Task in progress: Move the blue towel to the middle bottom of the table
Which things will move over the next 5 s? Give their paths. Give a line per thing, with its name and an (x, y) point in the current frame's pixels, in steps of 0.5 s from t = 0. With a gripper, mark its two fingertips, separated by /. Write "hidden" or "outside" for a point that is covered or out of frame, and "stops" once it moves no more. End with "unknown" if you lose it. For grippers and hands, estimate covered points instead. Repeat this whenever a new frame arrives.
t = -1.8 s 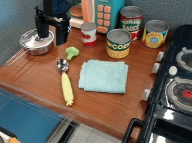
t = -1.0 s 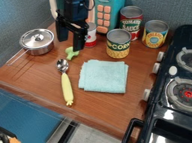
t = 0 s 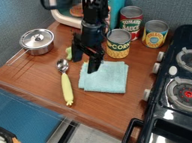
light blue towel: (104, 76) (104, 76) (104, 76) (104, 76) (104, 76) (104, 76) (104, 76) (104, 76) (104, 74) (102, 71) (99, 68)
black robot gripper: (77, 61)/(92, 72) (84, 63)/(98, 75) (91, 64)/(106, 76) (94, 68)/(109, 80) (96, 69)/(111, 82) (90, 67)/(104, 79) (89, 70)/(104, 81) (89, 70)/(104, 81) (89, 67)/(103, 79) (87, 66)/(101, 76) (85, 63)/(99, 74)

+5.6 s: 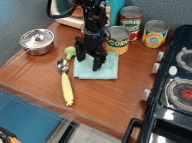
light blue towel: (96, 65) (98, 67) (100, 70) (107, 77) (115, 87) (111, 82) (108, 79) (107, 79) (106, 79) (107, 81) (110, 84)
black robot gripper: (81, 60)/(96, 70) (84, 63)/(98, 73) (86, 65)/(100, 76) (92, 71)/(106, 82) (100, 79)/(115, 92) (96, 75)/(110, 87) (93, 73)/(108, 84) (92, 73)/(107, 84) (90, 73)/(106, 84) (92, 75)/(107, 86) (95, 77)/(109, 89)

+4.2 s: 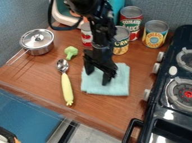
light blue towel: (106, 79) (108, 82) (109, 83) (106, 80) (104, 77) (111, 86) (105, 80) (99, 73) (98, 73) (106, 82) (107, 87)
black robot gripper: (90, 73)/(105, 84) (93, 76)/(108, 87) (94, 76)/(109, 88) (91, 74)/(106, 85) (89, 72)/(104, 83) (95, 80)/(110, 92) (89, 75)/(104, 85) (84, 69)/(99, 79) (83, 69)/(98, 78) (91, 76)/(106, 87) (91, 79)/(106, 90)

